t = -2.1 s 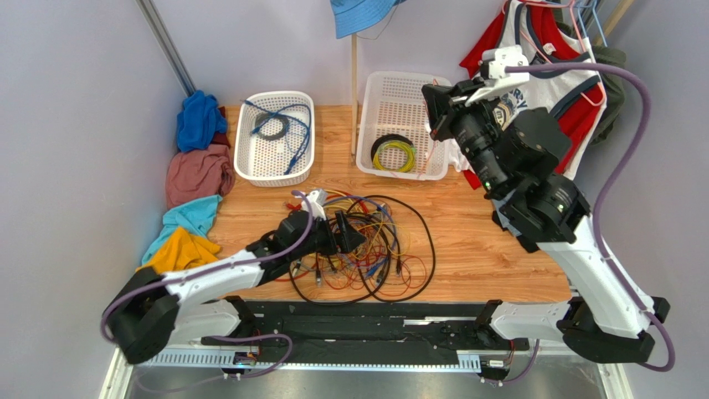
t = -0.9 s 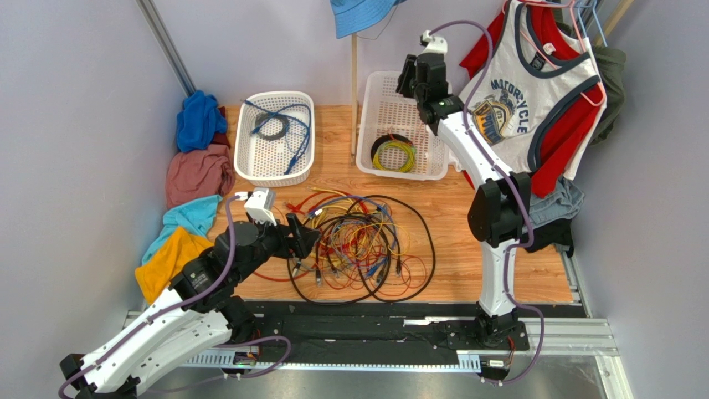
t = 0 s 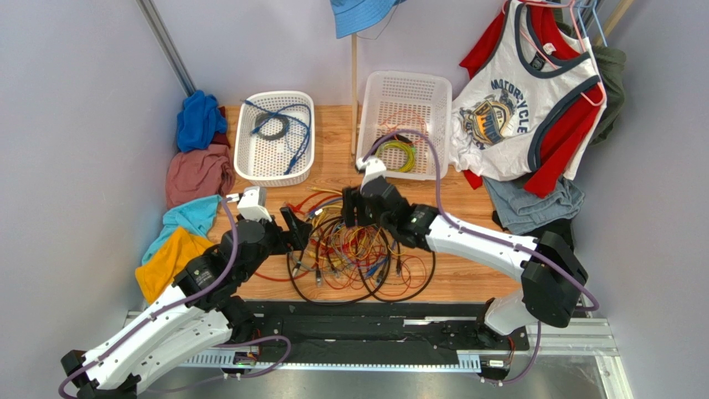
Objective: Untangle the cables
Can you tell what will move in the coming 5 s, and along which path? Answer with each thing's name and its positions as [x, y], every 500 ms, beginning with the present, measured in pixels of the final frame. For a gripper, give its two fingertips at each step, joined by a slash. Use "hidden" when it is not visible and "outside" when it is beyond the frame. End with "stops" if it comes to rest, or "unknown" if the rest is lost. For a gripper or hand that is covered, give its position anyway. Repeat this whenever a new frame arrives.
thin orange wire: [354, 253] [354, 253] [354, 253] [354, 253] [354, 253] [363, 243] [396, 213] [405, 154] [443, 113] [432, 105] [409, 100]
robot's left gripper: [282, 228]/[310, 225] [279, 232]/[308, 227] [279, 233]/[307, 228] [281, 233]/[308, 229] [283, 234]/[309, 231] [278, 229]/[307, 224] [281, 229]/[311, 224] [291, 228]/[319, 224] [320, 221]/[343, 223] [311, 233]/[335, 230] [304, 236]/[326, 233]
robot's right gripper: [344, 210]/[364, 204] [346, 249]/[363, 240] [345, 253]/[362, 244] [330, 277]/[344, 261] [321, 272]/[327, 266] [362, 222]/[362, 222] [431, 178]/[431, 178] [417, 128]/[417, 128] [474, 52]/[474, 52] [426, 69]/[426, 69] [418, 43]/[418, 43]

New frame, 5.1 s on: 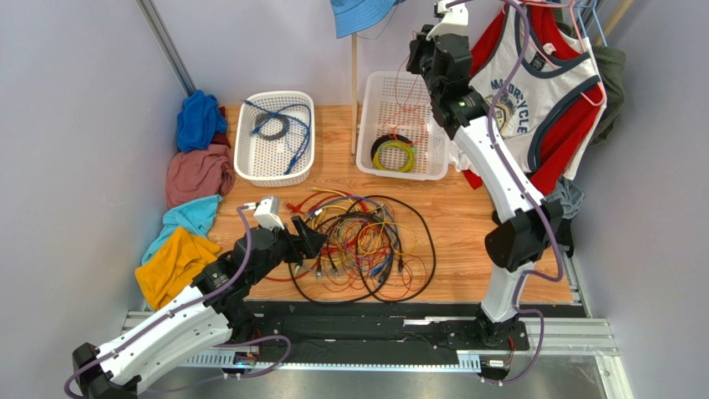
thin orange wire: [405, 100] [407, 119] stops
thin red wire: [390, 264] [390, 264] [390, 264] [390, 264] [388, 264] [379, 258] [351, 230] [383, 255] [387, 255] [393, 256] [397, 257]
robot's left gripper: [304, 238]/[326, 235] [303, 240]/[327, 237] [298, 225]/[324, 223] [310, 234]/[335, 233] [299, 233]/[323, 232] [295, 240]/[319, 237] [284, 233]/[309, 230] [290, 232]/[315, 229] [312, 239]/[332, 238] [322, 248]/[341, 248] [332, 243]/[350, 244]
robot's right gripper: [417, 42]/[417, 42] [396, 86]/[419, 89] [374, 137]/[396, 136] [360, 245]/[378, 237] [347, 270]/[363, 260] [350, 255]/[350, 255] [356, 203]/[356, 203] [383, 234]/[383, 234] [392, 231]/[392, 231] [404, 238]/[404, 238] [406, 239]/[406, 239]

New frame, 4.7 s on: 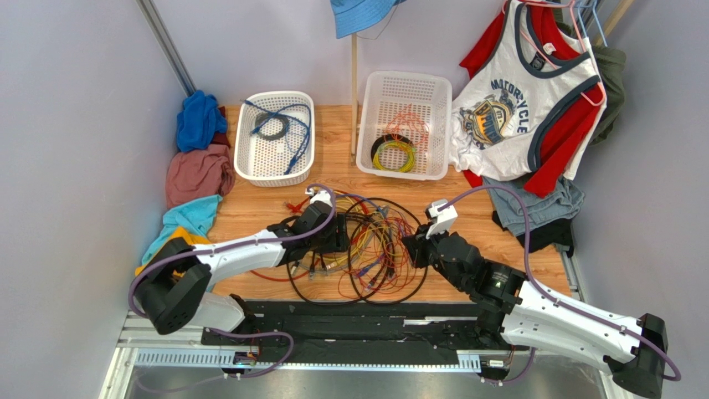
short red ethernet cable: [330, 216] [330, 216] [330, 216] [330, 216] [328, 218] [328, 219] [330, 219] [344, 215] [337, 223] stops
tangle of multicoloured cables: [359, 246] [359, 246] [359, 246] [359, 246] [355, 250] [354, 250] [355, 250] [366, 248] [357, 250] [350, 245] [345, 240]
robot's left gripper: [330, 242]/[349, 242] [335, 244]/[348, 244] [330, 245]/[350, 245] [349, 240]/[349, 240] [323, 242]/[341, 245] [316, 250]/[328, 251] [316, 249]/[334, 251] [347, 247]/[355, 249] [341, 253]/[341, 253] [327, 228]/[327, 228] [325, 205]/[325, 205]
robot's right gripper: [404, 239]/[404, 239] [412, 240]/[412, 240] [416, 240]/[416, 240] [418, 239]/[418, 239] [417, 240]/[417, 240] [417, 240]/[417, 240] [416, 244]/[416, 244] [417, 244]/[417, 244] [416, 245]/[416, 245] [400, 251]/[400, 251] [392, 237]/[412, 230]

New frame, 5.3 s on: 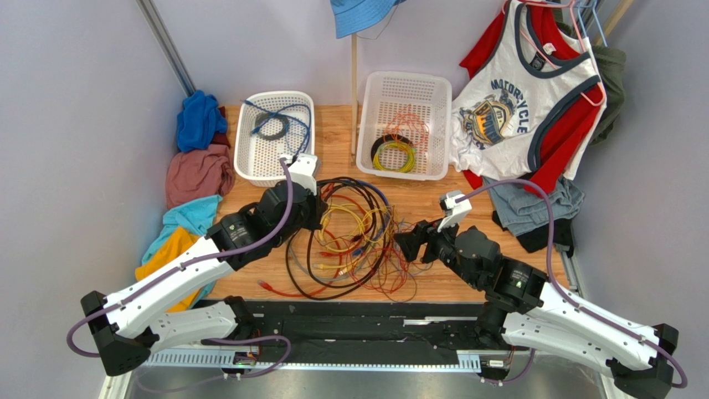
thin red wire: [394, 264] [400, 264] [403, 264] [403, 264] [403, 264] [403, 264] [403, 264] [406, 262] [410, 259] stops
robot's left gripper: [325, 204]/[325, 204] [327, 219]/[327, 219] [323, 233]/[349, 244] [306, 223]/[334, 226] [337, 236]/[350, 238] [340, 254]/[356, 257] [341, 237]/[341, 237] [338, 210]/[338, 210] [342, 221]/[342, 221] [334, 231]/[334, 231] [340, 233]/[340, 233]
robot's right gripper: [395, 236]/[415, 228] [363, 220]/[381, 211] [369, 223]/[385, 215] [373, 228]/[388, 222] [378, 238]/[393, 231] [380, 238]/[395, 232] [381, 238]/[396, 231] [378, 230]/[394, 220] [383, 201]/[397, 196] [393, 192]/[408, 189] [367, 203]/[381, 209]

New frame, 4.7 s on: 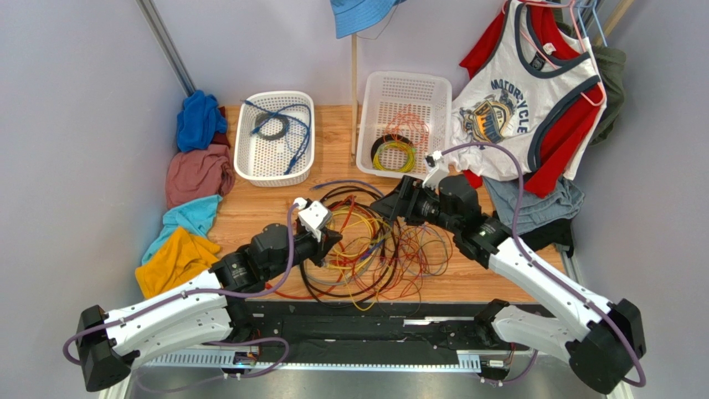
short red ethernet cable: [348, 227] [348, 227] [348, 227] [348, 214] [355, 167] [381, 140] [401, 129] [397, 133] [382, 136] [374, 135] [374, 135]
robot's left gripper: [340, 234]/[340, 234] [343, 234]/[343, 234] [345, 236]/[345, 236] [337, 236]/[344, 241] [304, 241]/[334, 245] [294, 240]/[321, 238] [293, 246]/[319, 243] [296, 251]/[322, 249] [297, 252]/[323, 249] [298, 249]/[325, 246] [307, 253]/[333, 252]
robot's right gripper: [372, 204]/[389, 207] [356, 203]/[368, 211] [345, 197]/[354, 205] [347, 196]/[347, 196] [368, 154]/[368, 154] [392, 170]/[392, 170] [415, 109]/[415, 109] [395, 92]/[415, 95] [412, 100]/[438, 107] [381, 191]/[403, 190] [393, 255]/[418, 250]

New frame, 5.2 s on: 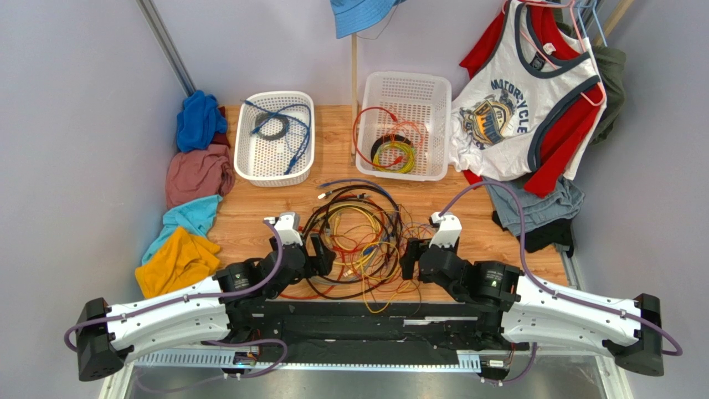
thin red wire: [419, 255] [419, 255] [374, 243] [368, 240] [372, 243] [376, 249] [371, 244] [352, 214] [353, 205] [354, 192] [349, 168]
robot's left gripper: [307, 254]/[334, 253] [308, 257]/[334, 256] [296, 236]/[320, 237] [318, 225]/[338, 242] [306, 223]/[329, 231] [321, 225]/[342, 233] [333, 221]/[333, 221] [297, 151]/[297, 151] [327, 150]/[327, 150] [323, 152]/[323, 152] [295, 192]/[295, 192]
robot's right gripper: [402, 260]/[428, 258] [408, 258]/[418, 256] [355, 202]/[355, 202] [343, 203]/[343, 203] [355, 212]/[355, 212] [358, 219]/[358, 219] [357, 228]/[376, 219] [385, 226]/[405, 217] [353, 225]/[371, 212] [345, 211]/[346, 211] [400, 132]/[400, 132]

